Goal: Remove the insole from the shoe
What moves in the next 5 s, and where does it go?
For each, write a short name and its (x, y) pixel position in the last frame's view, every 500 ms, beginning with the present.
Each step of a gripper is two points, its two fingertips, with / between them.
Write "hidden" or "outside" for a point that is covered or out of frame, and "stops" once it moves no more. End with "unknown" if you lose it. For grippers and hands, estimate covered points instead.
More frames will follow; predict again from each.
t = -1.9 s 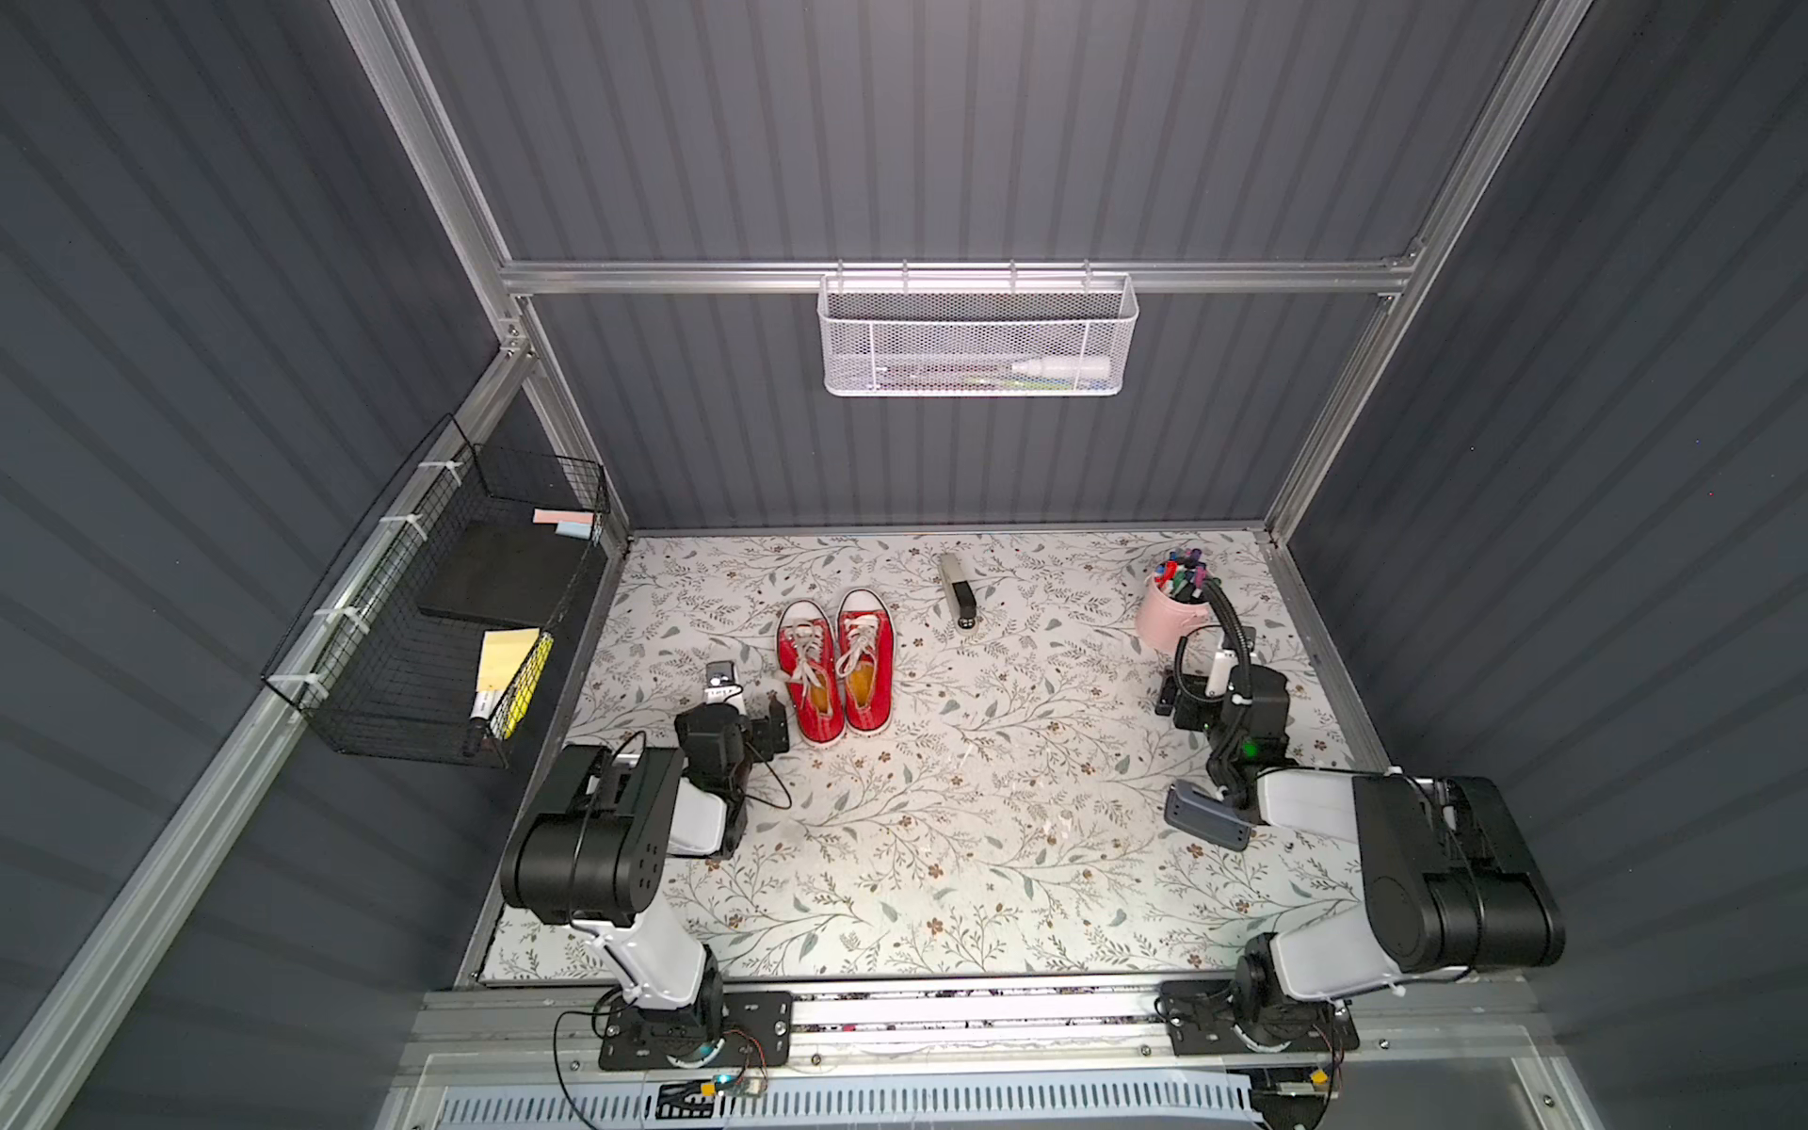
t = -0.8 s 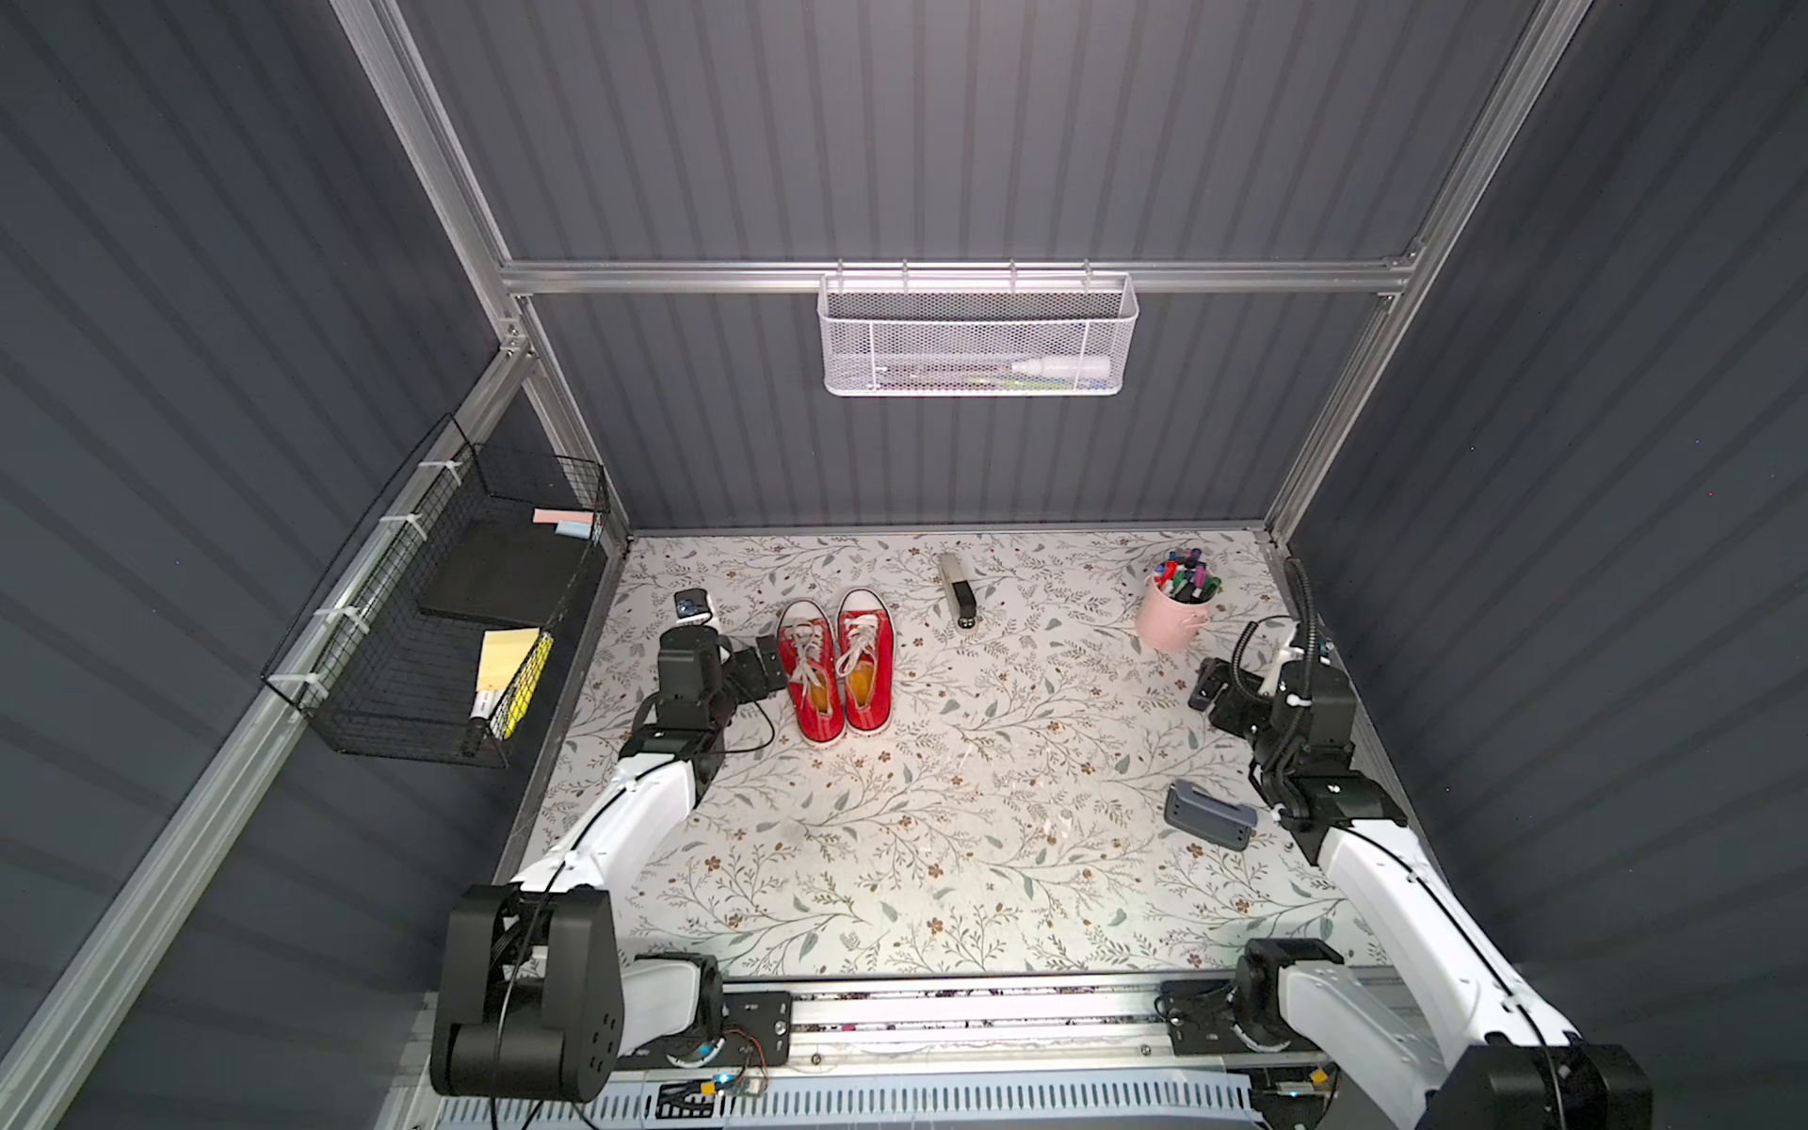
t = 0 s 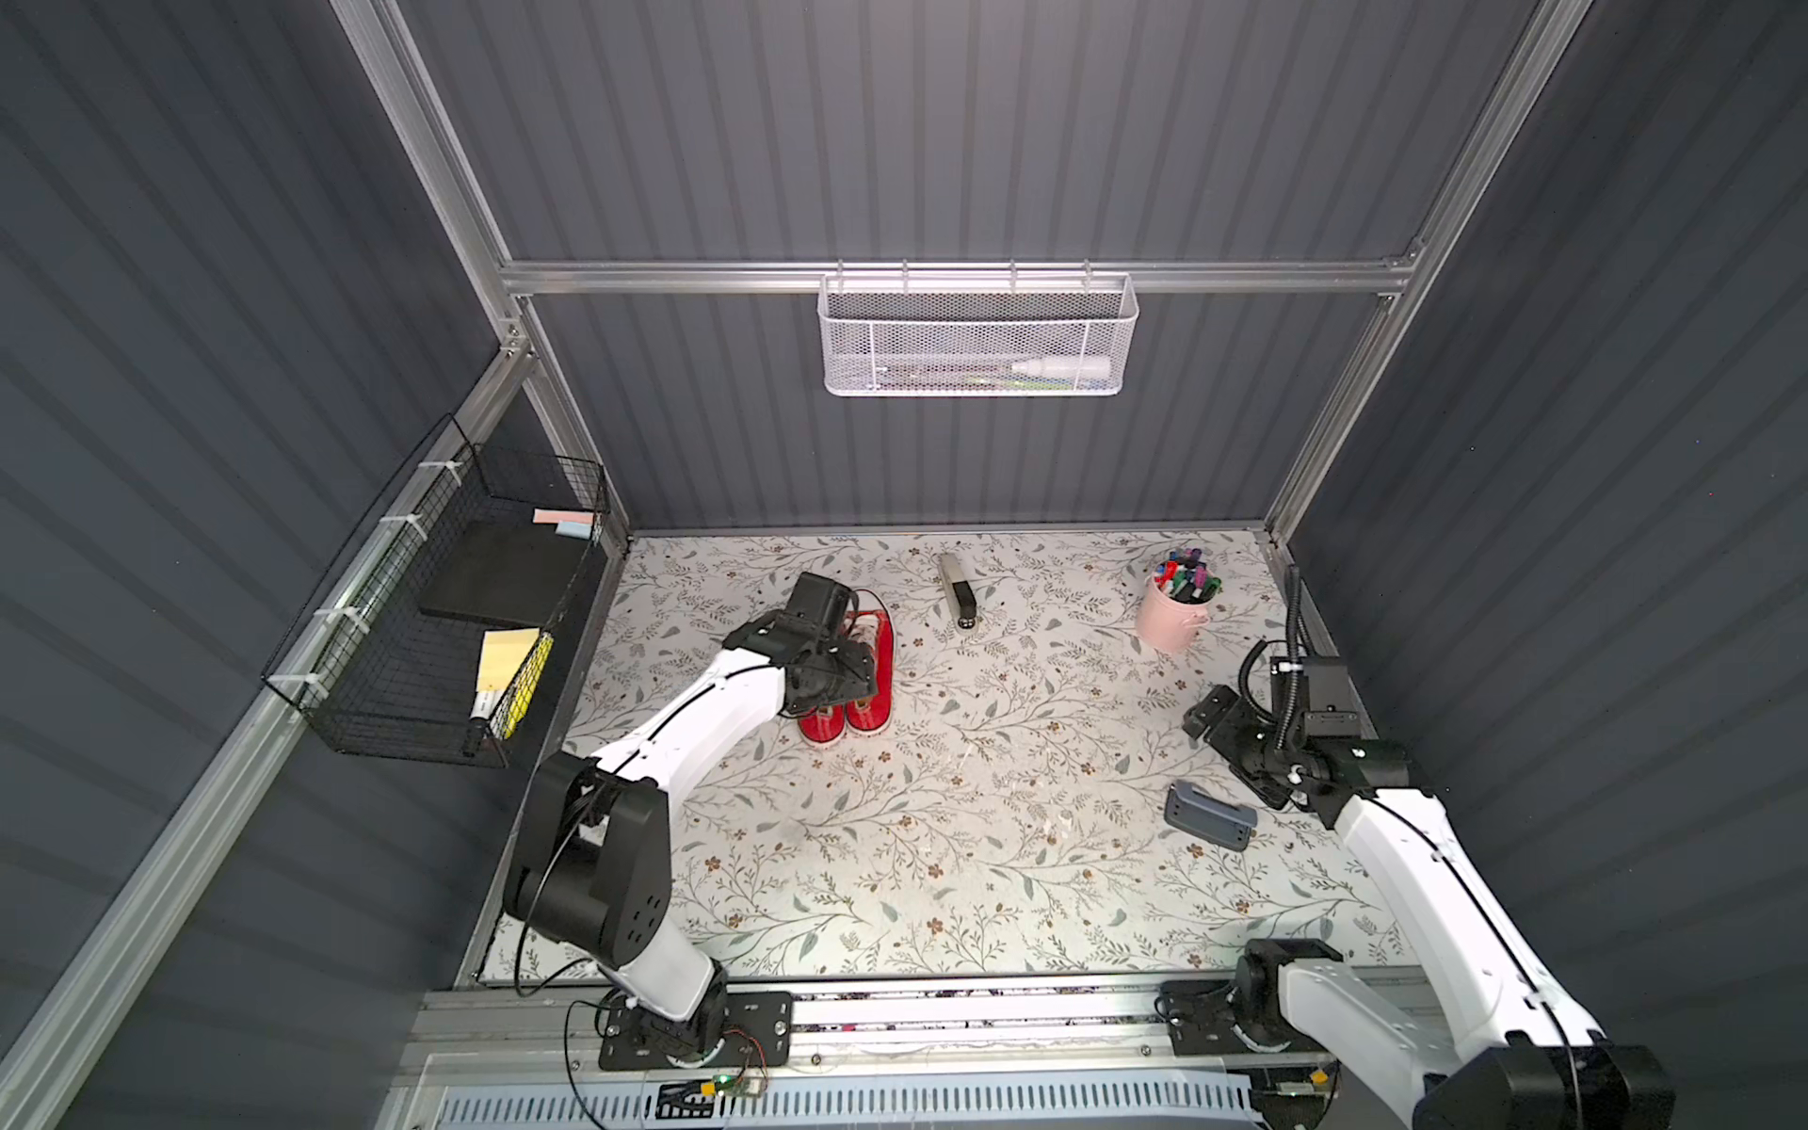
red sneaker: (864, 661) (864, 661) (864, 661) (875, 667) (934, 710) (979, 745) stops
robot's left gripper: (821, 690)/(868, 677) (843, 675)/(872, 669) (842, 685)/(860, 681) (854, 690)/(856, 690) (923, 749)/(924, 749) (964, 785)/(995, 788) (928, 742)/(973, 739) (942, 752)/(984, 753) (950, 763)/(980, 766) (958, 765)/(975, 766) (965, 761)/(972, 761)
robot's right gripper: (1189, 715)/(1242, 761) (1191, 719)/(1244, 765) (1195, 721)/(1248, 766) (1197, 715)/(1251, 758) (1176, 704)/(1231, 734) (1153, 708)/(1205, 728) (1086, 719)/(1127, 711) (1047, 722)/(1079, 712) (1050, 726)/(1082, 734) stops

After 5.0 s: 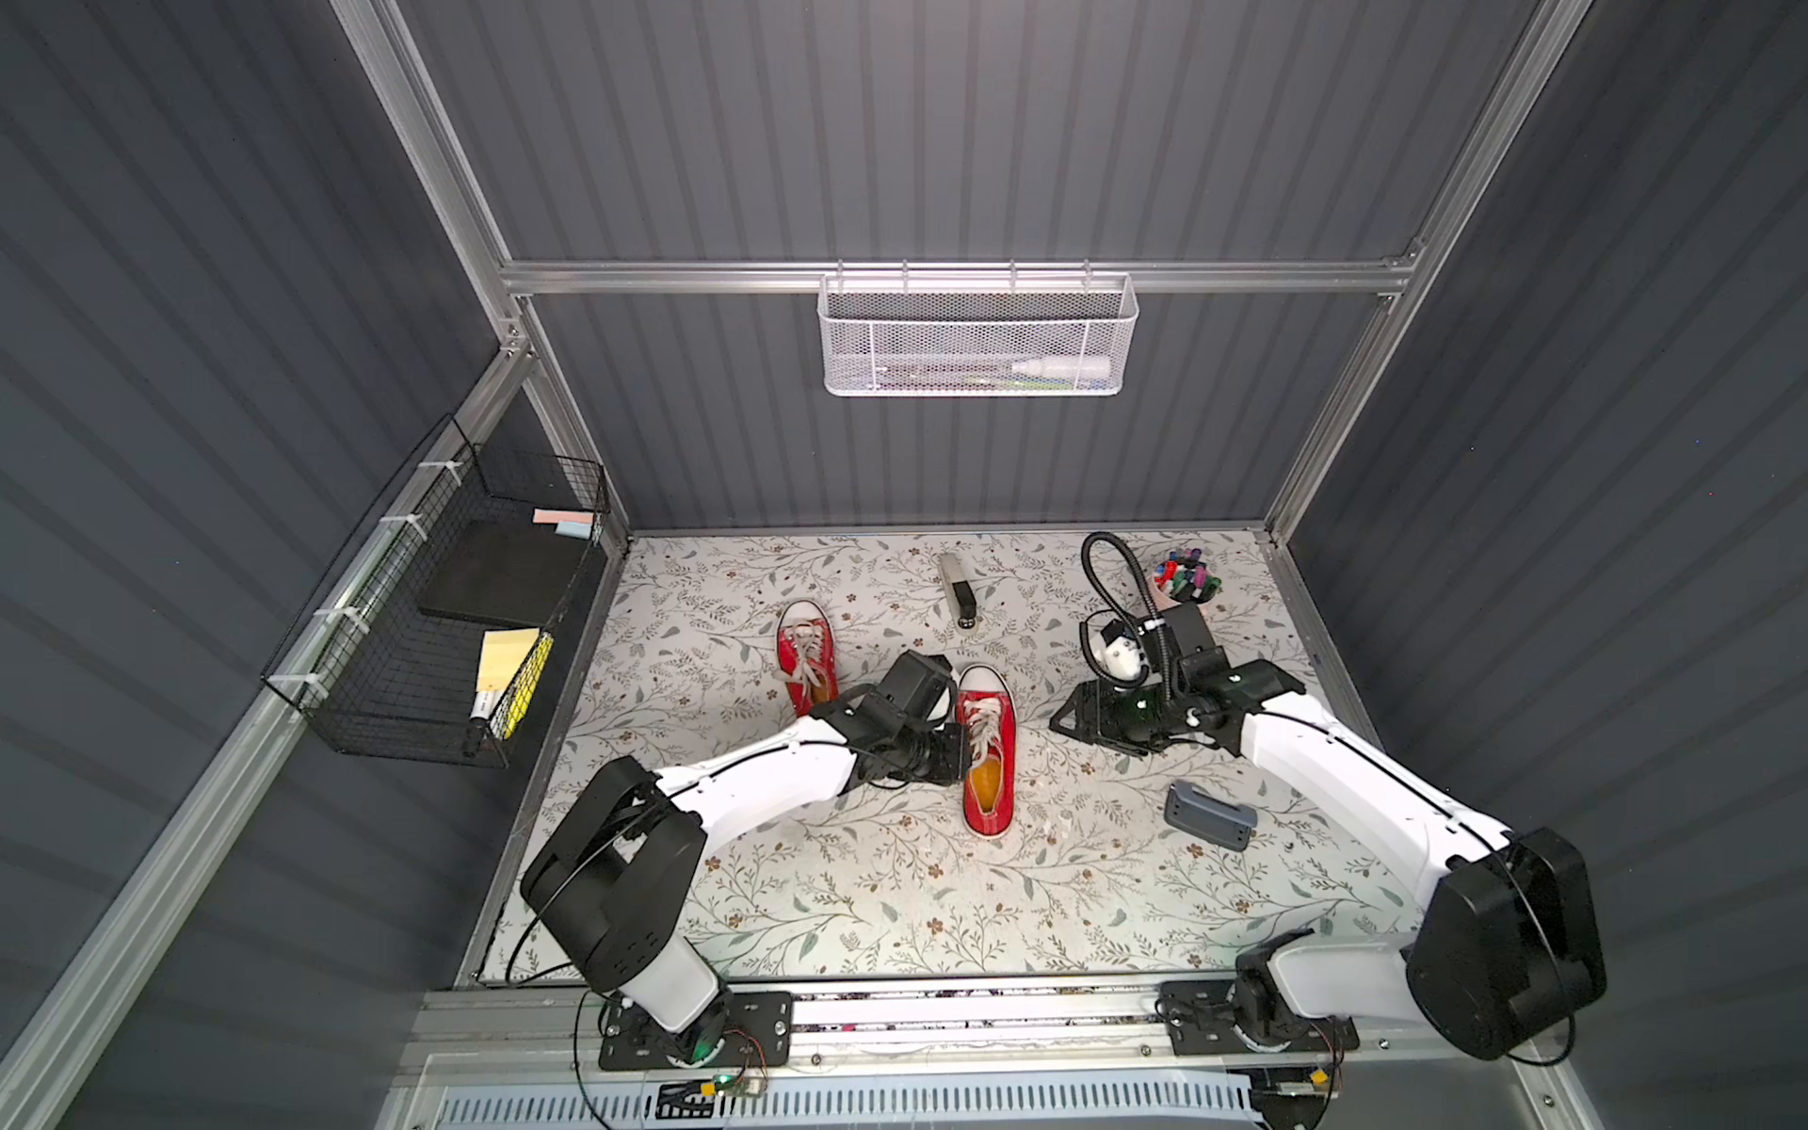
robot's left gripper: (965, 761)/(972, 761) (982, 732)/(984, 732) (986, 721)/(988, 720) (989, 712)/(994, 708) (996, 704)/(1002, 699) stops
robot's right gripper: (1052, 725)/(1081, 733) (1053, 723)/(1081, 731) (1034, 723)/(1065, 722) (1010, 736)/(1029, 716) (1002, 734)/(1019, 721) (997, 732)/(1021, 716) (1010, 735)/(1031, 740) (995, 727)/(1008, 732) (999, 729)/(1007, 737) (995, 729)/(1003, 739) (991, 710)/(1000, 722)

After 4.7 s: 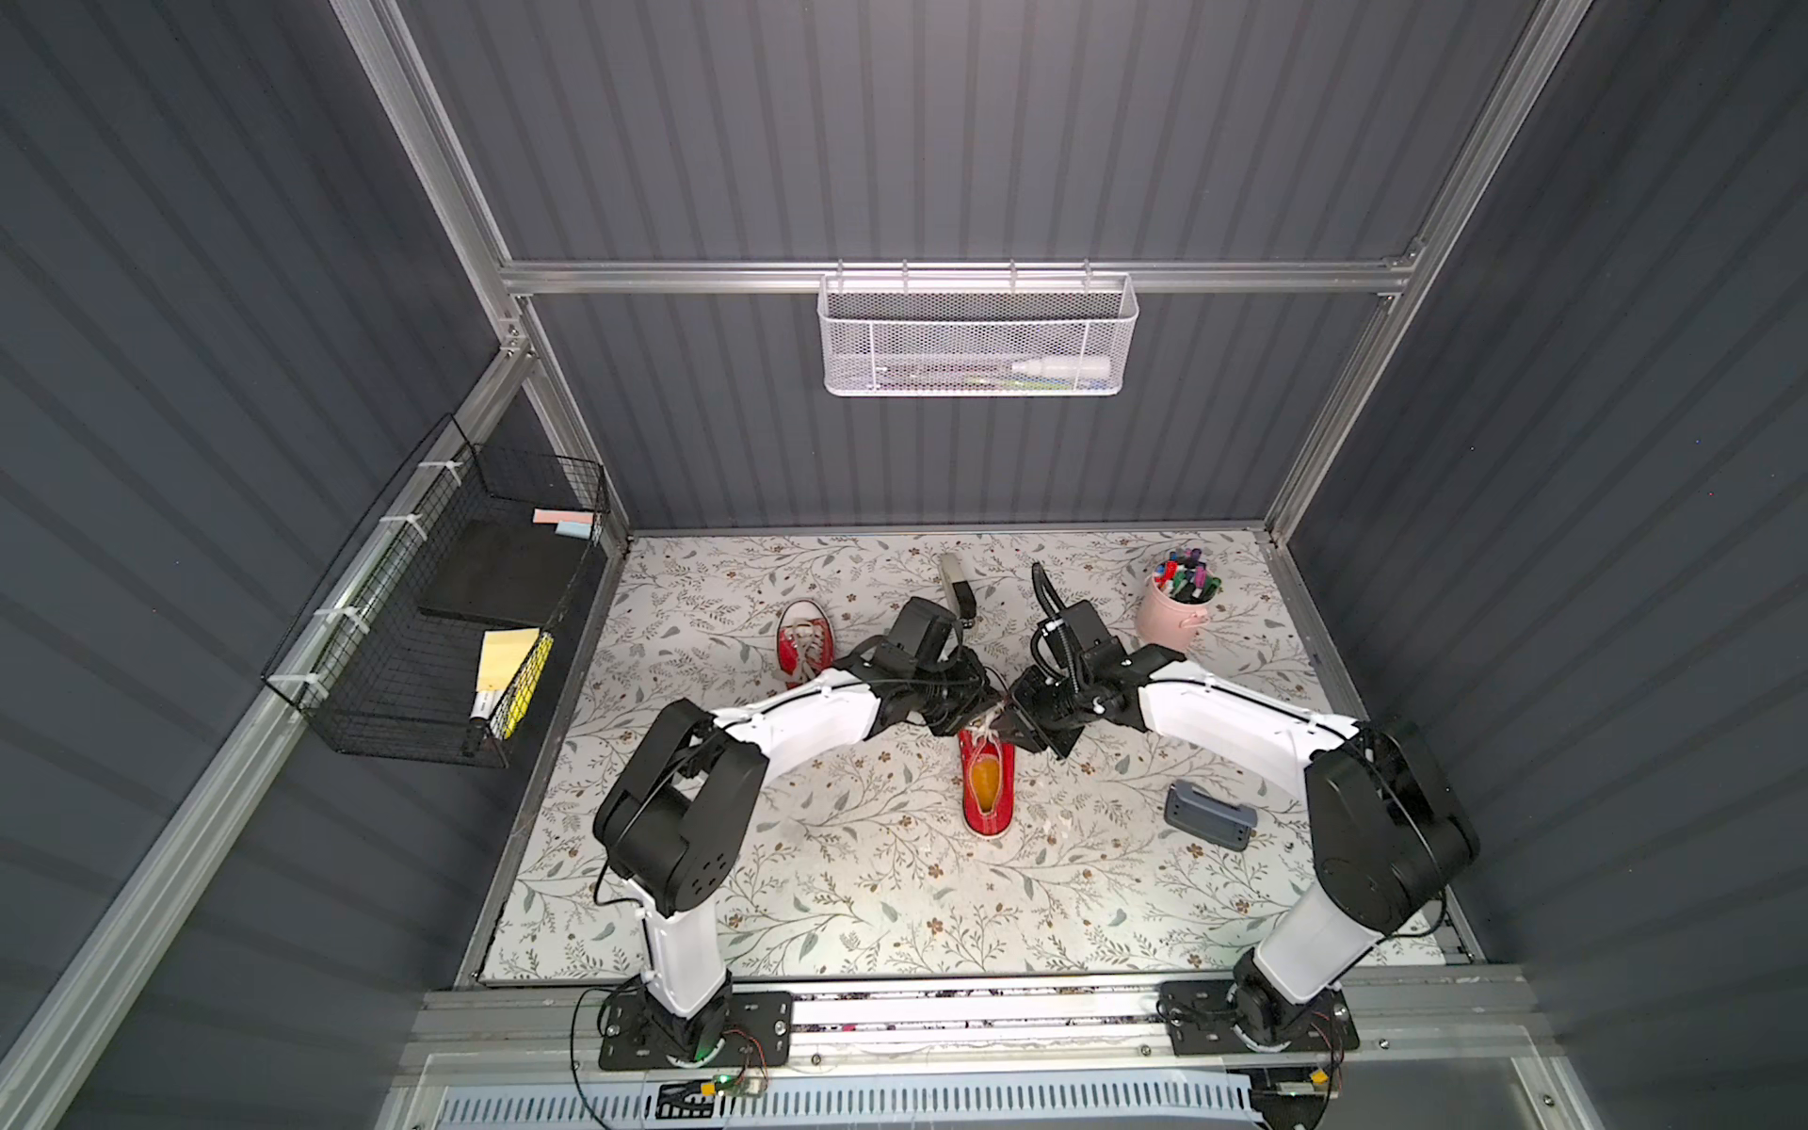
robot's left gripper: (998, 696)/(999, 696) (998, 693)/(999, 693) (998, 693)/(998, 692) (997, 693)/(999, 692) (941, 716)/(979, 687) (946, 742)/(982, 719) (960, 737)/(982, 722) stops
robot's right gripper: (992, 725)/(1001, 735) (988, 710)/(1000, 725) (987, 718)/(994, 727) (996, 721)/(997, 722) (1010, 744)/(1010, 745) (1010, 747)/(1020, 754) (1014, 723)/(1037, 744) (1049, 746)/(1057, 753) (1035, 764)/(1053, 778) (1026, 760)/(1036, 770) (1030, 755)/(1030, 755)

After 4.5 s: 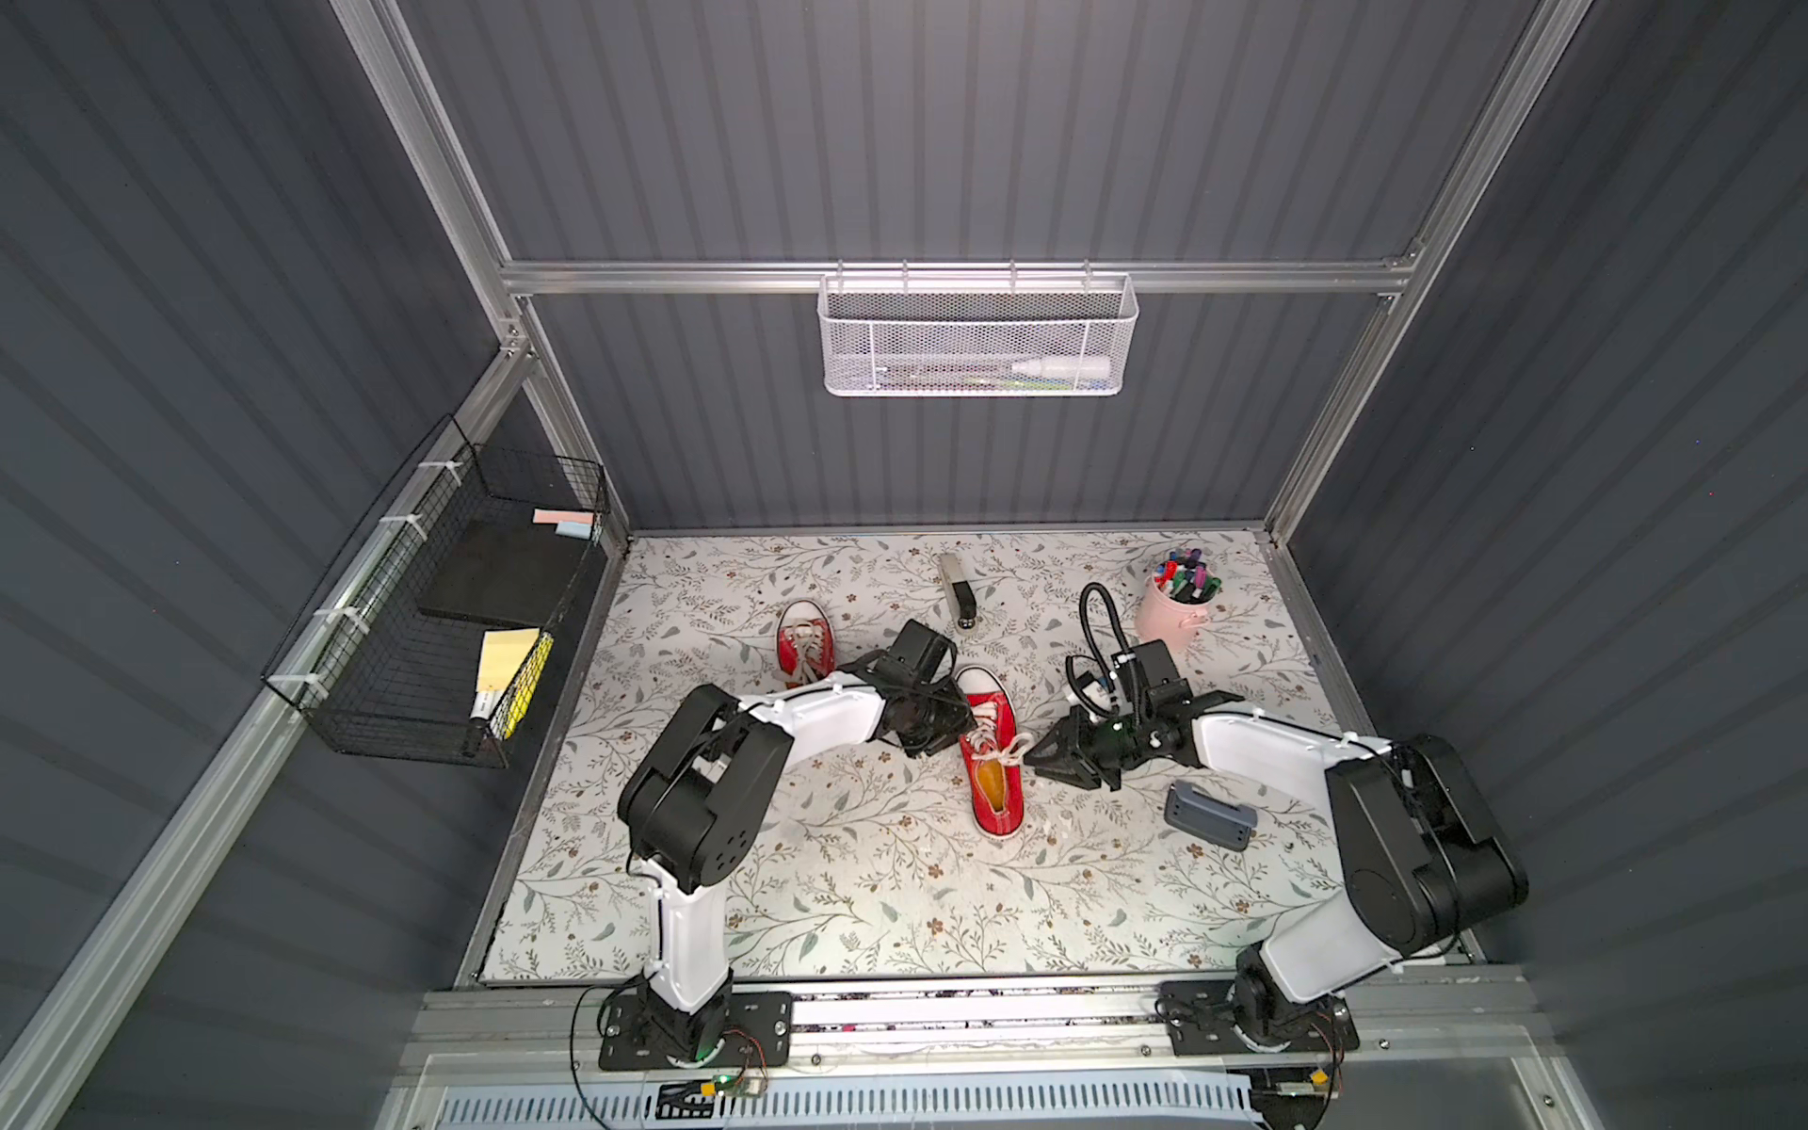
robot's left gripper: (962, 737)/(978, 725) (962, 737)/(978, 725) (962, 737)/(977, 725) (962, 737)/(975, 727) (963, 737)/(977, 727) (963, 737)/(979, 727) (952, 692)/(989, 682) (1028, 738)/(1070, 774) (1019, 737)/(1049, 792) (1027, 743)/(1041, 778) (1025, 751)/(1026, 752)
robot's right gripper: (1026, 760)/(1036, 770) (1030, 755)/(1030, 755) (1086, 731)/(1086, 731) (1128, 697)/(1128, 697) (1045, 670)/(1046, 671) (1063, 718)/(1090, 723) (1100, 743)/(1126, 745) (1152, 730)/(1183, 746) (1178, 752)/(1219, 776) (1177, 751)/(1219, 777) (1163, 747)/(1196, 768)

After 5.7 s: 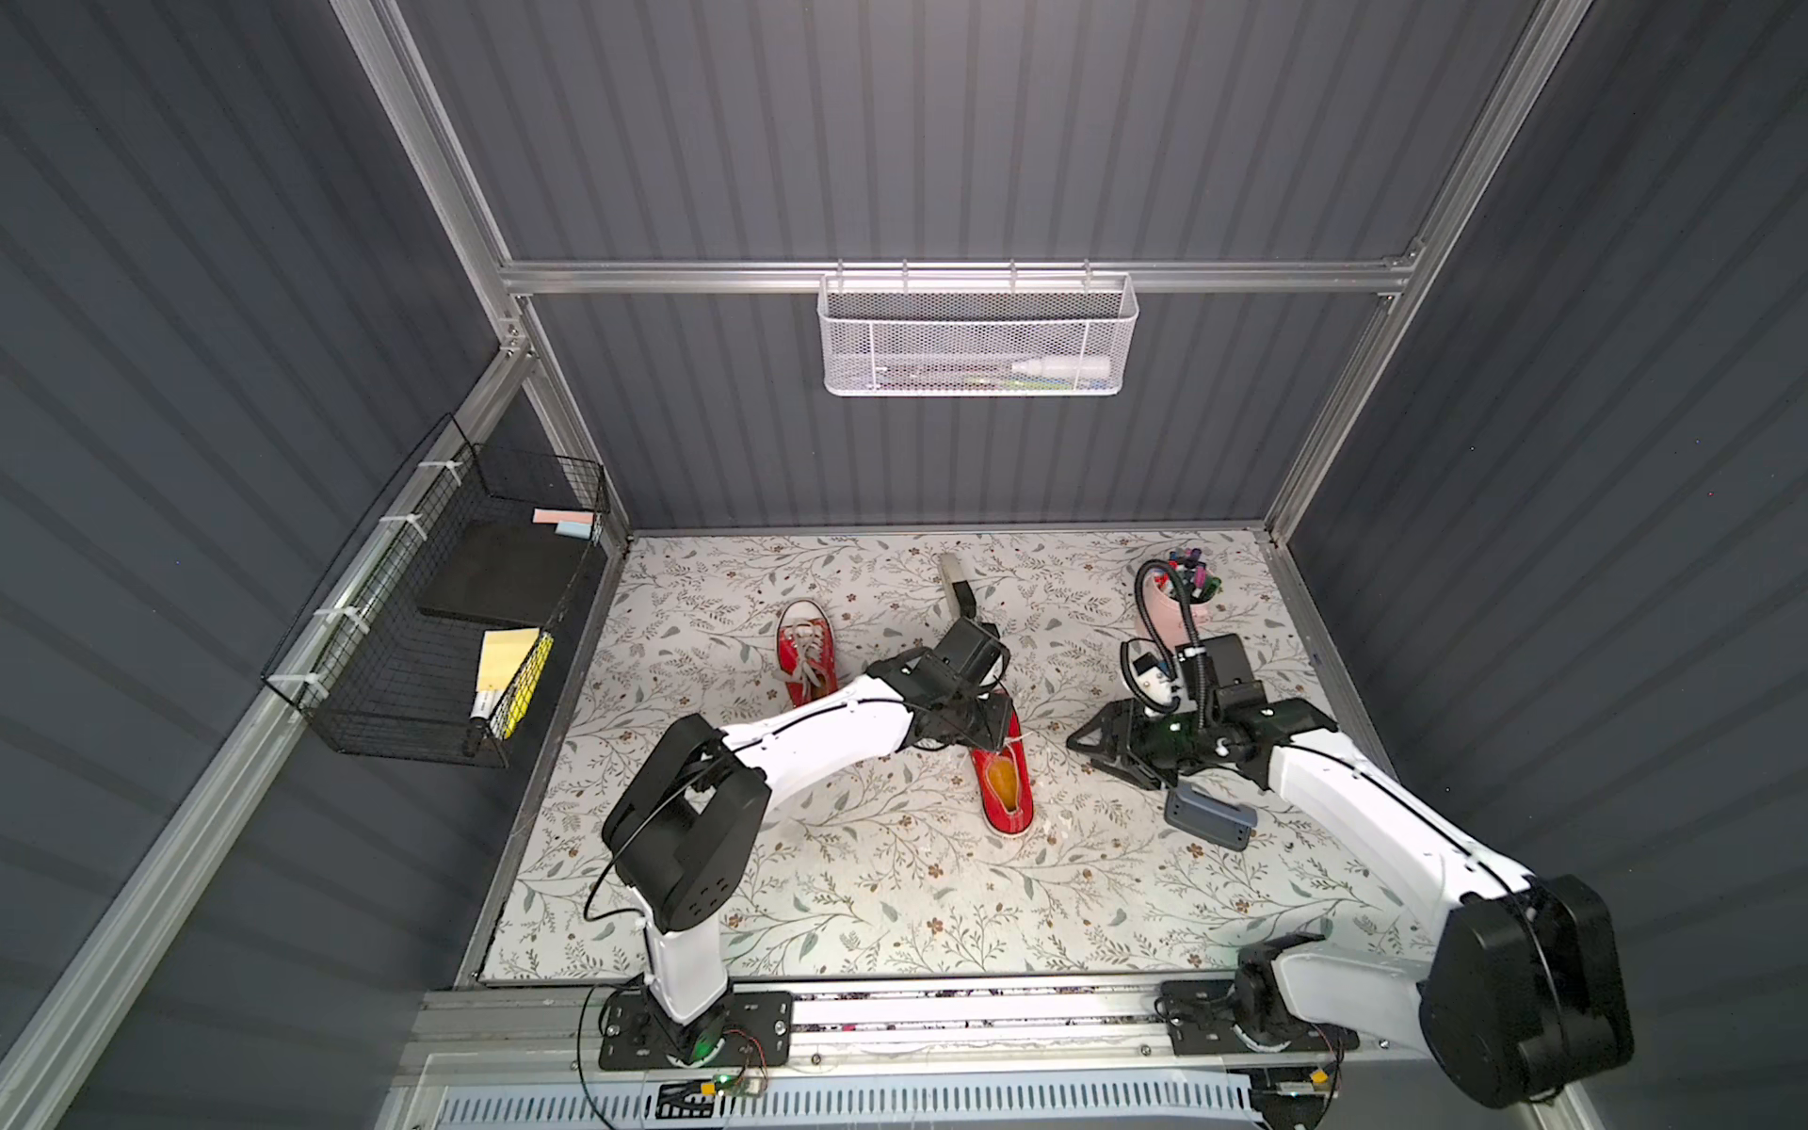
robot's left gripper: (997, 727)/(998, 727) (1007, 731)/(1008, 731) (1005, 730)/(1006, 731) (951, 710)/(1007, 703) (932, 727)/(979, 710) (943, 728)/(978, 716) (925, 719)/(969, 704) (833, 716)/(881, 694) (905, 766)/(953, 766) (982, 767)/(1025, 780) (1010, 775)/(1016, 778)
robot's right gripper: (1069, 744)/(1091, 761) (1018, 732)/(1036, 757) (1013, 733)/(1022, 748) (1021, 729)/(1021, 729) (1043, 721)/(1043, 721) (1067, 678)/(1068, 678) (1047, 678)/(1047, 678) (918, 679)/(922, 680) (985, 671)/(1019, 682) (1080, 725)/(1115, 739) (1087, 726)/(1121, 741)

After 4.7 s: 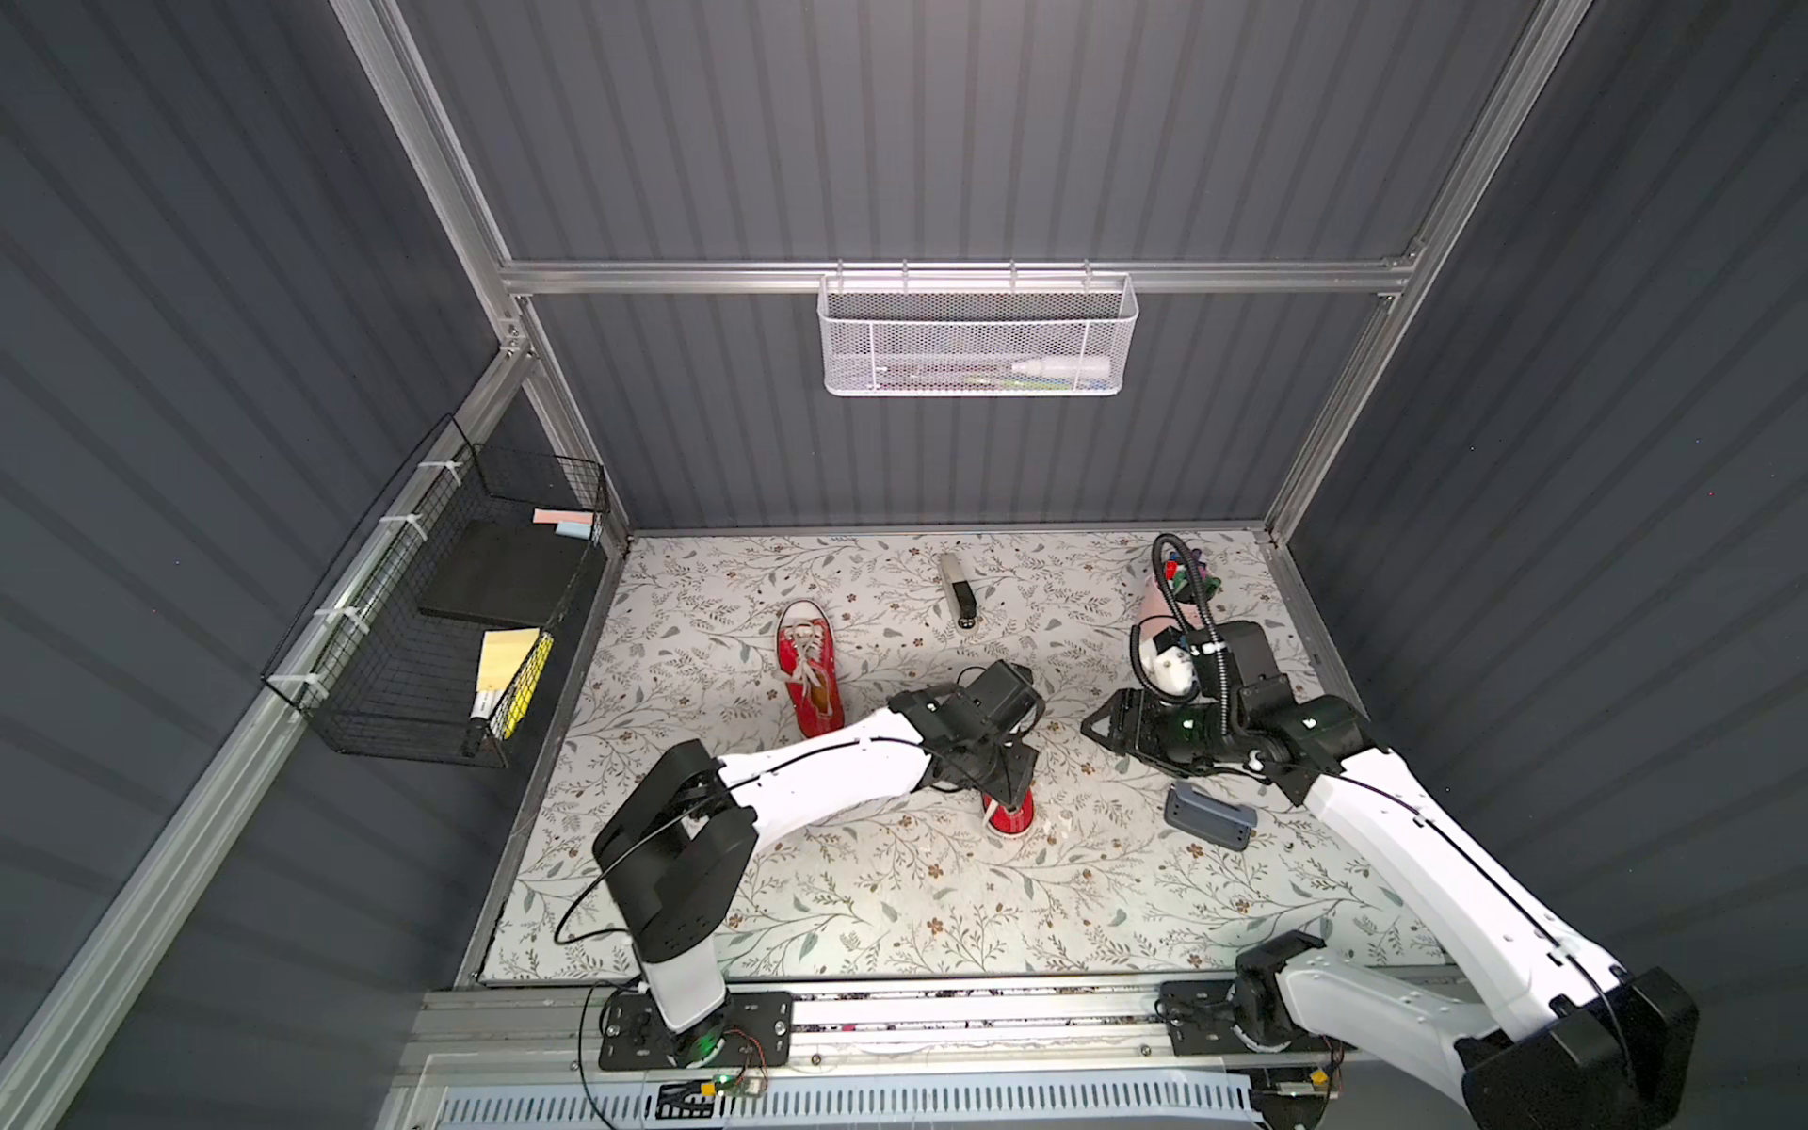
robot's left gripper: (994, 764)/(1030, 778) (1020, 762)/(1022, 762) (992, 703)/(1012, 682) (896, 606)/(926, 565) (934, 770)/(979, 764) (953, 793)/(998, 792) (964, 786)/(998, 783) (965, 757)/(967, 756) (986, 778)/(988, 777) (1004, 775)/(1006, 774) (1004, 775)/(1006, 774)
robot's right gripper: (1084, 728)/(1119, 742) (1089, 726)/(1123, 741) (1092, 725)/(1126, 741) (1058, 755)/(1091, 764) (1015, 767)/(1036, 769) (1007, 756)/(1020, 758) (1012, 754)/(1015, 755) (1029, 751)/(1029, 751) (1022, 749)/(1049, 754) (1006, 722)/(1034, 754) (998, 718)/(1025, 745)

